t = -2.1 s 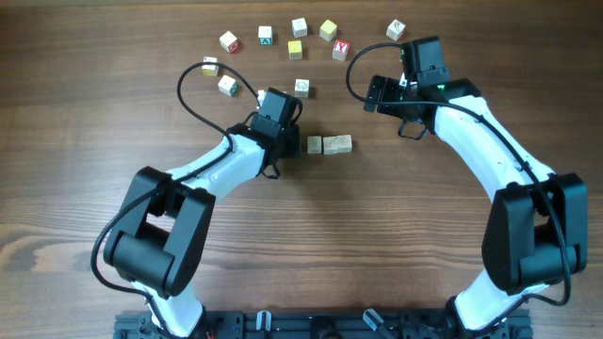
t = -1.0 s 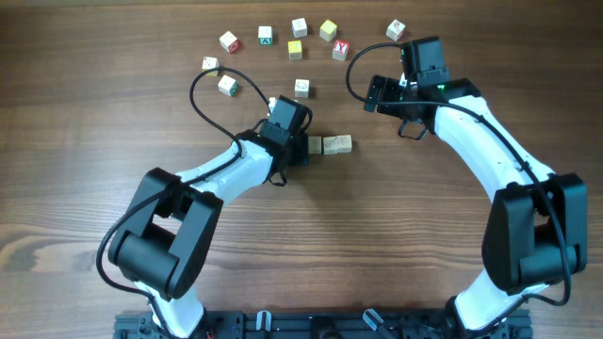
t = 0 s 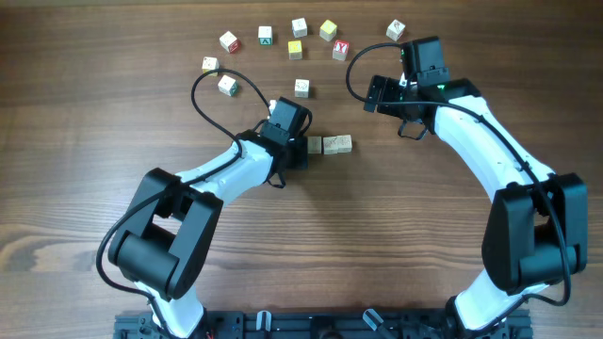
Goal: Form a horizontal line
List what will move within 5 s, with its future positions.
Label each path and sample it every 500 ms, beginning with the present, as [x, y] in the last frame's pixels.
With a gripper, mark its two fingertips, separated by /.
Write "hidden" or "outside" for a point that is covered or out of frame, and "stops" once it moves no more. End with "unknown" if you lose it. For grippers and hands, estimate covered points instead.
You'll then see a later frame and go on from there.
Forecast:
robot's left gripper: [283, 151]/[300, 152] [282, 153]/[303, 154] [276, 139]/[285, 140] [256, 142]/[257, 142] [274, 144]/[274, 143] [283, 143]/[283, 143] [288, 145]/[288, 145] [289, 143]/[290, 143] [260, 124]/[294, 119] [230, 42]/[276, 36] [238, 29]/[280, 26]

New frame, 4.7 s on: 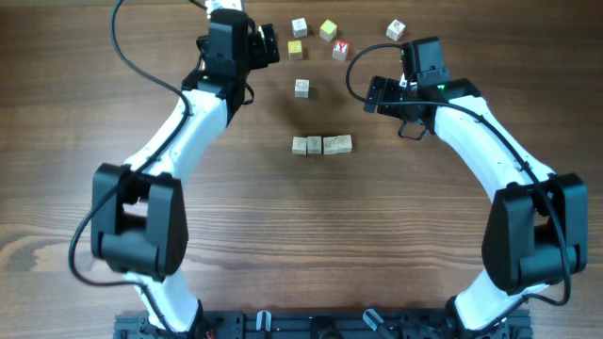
robot's left gripper: [224, 38]/[268, 32] [245, 27]/[283, 25] [255, 37]/[285, 34] [260, 42]/[271, 41] [246, 29]/[258, 28] [247, 84]/[256, 83] [262, 136]/[271, 136] [266, 145]/[275, 144] [275, 138]/[286, 138] [275, 140]/[291, 140] [272, 137]/[291, 138]
robot's right gripper: [371, 97]/[412, 107] [371, 97]/[412, 107] [369, 106]/[410, 115] [369, 107]/[409, 116] [369, 107]/[409, 117] [368, 112]/[408, 123] stops

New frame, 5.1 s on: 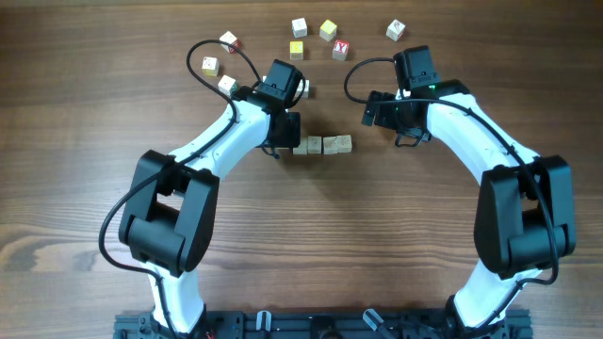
robot's left gripper: [272, 137]/[291, 137] [283, 108]/[283, 108] [282, 125]/[282, 125] [285, 127]/[285, 127] [287, 129]/[287, 129] [287, 129]/[288, 129] [264, 118]/[264, 118] [258, 134]/[258, 134] [262, 141]/[262, 141] [270, 145]/[271, 144] [270, 144]/[271, 144]
robot's right gripper: [369, 116]/[409, 126] [369, 116]/[409, 126] [369, 116]/[409, 127] [369, 116]/[409, 127] [369, 116]/[409, 127] [369, 116]/[409, 127] [369, 116]/[409, 127] [388, 134]/[388, 135] [373, 137]/[373, 137] [355, 144]/[355, 144] [352, 146]/[352, 146]

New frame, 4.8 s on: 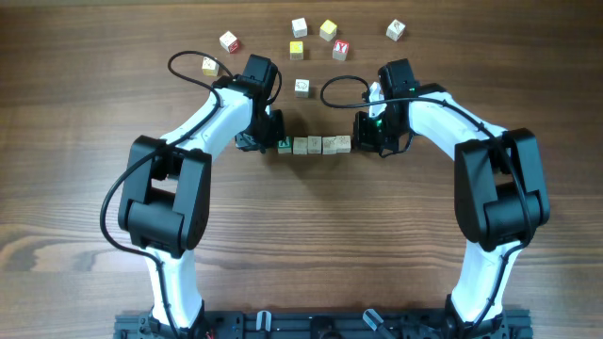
robot's left gripper: [270, 144]/[271, 144] [271, 144]/[271, 144] [275, 142]/[276, 142] [279, 142]/[280, 142] [275, 143]/[277, 143] [278, 144]/[279, 144] [275, 143]/[276, 143] [271, 141]/[271, 141] [244, 138]/[244, 138] [236, 137]/[236, 137] [236, 137]/[236, 137]
robot's right gripper: [352, 146]/[352, 146] [352, 146]/[352, 146] [352, 146]/[352, 146] [351, 146]/[352, 146] [350, 145]/[355, 146] [354, 140]/[365, 142] [366, 140]/[376, 141] [371, 142]/[372, 142] [356, 144]/[357, 145] [350, 148]/[351, 148] [350, 152]/[350, 152]

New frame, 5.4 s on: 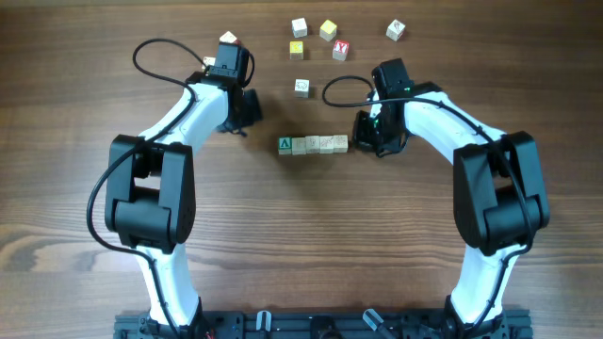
robot's left gripper: [247, 117]/[247, 117] [277, 105]/[277, 105] [293, 120]/[293, 120] [291, 126]/[291, 126] [290, 128]/[290, 128] [290, 130]/[290, 130] [290, 128]/[290, 128] [295, 131]/[295, 131] [291, 125]/[291, 125] [244, 122]/[244, 122] [239, 125]/[239, 125]
robot's right gripper: [361, 146]/[362, 146] [381, 137]/[381, 137] [384, 137]/[384, 138] [384, 137]/[385, 138] [384, 137]/[385, 138] [384, 137]/[385, 138] [384, 137]/[385, 138] [384, 137]/[385, 138] [384, 137]/[385, 138] [381, 134]/[382, 135] [359, 112]/[359, 112]

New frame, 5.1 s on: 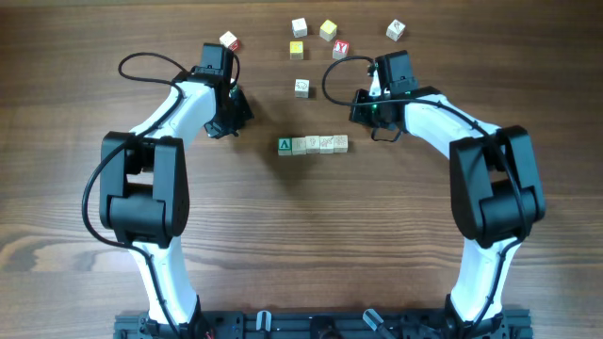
robot's left gripper: [239, 125]/[239, 125] [239, 125]/[239, 125] [239, 125]/[239, 125] [239, 125]/[239, 125] [231, 125]/[231, 125] [198, 125]/[198, 125] [185, 127]/[185, 127] stops
robot's right gripper: [352, 113]/[352, 113] [336, 118]/[336, 118] [333, 121]/[333, 121] [329, 106]/[329, 106] [310, 117]/[310, 117] [312, 115]/[312, 115] [307, 113]/[308, 113] [309, 123]/[309, 123] [308, 127]/[308, 127] [309, 132]/[309, 132] [309, 132]/[310, 132]

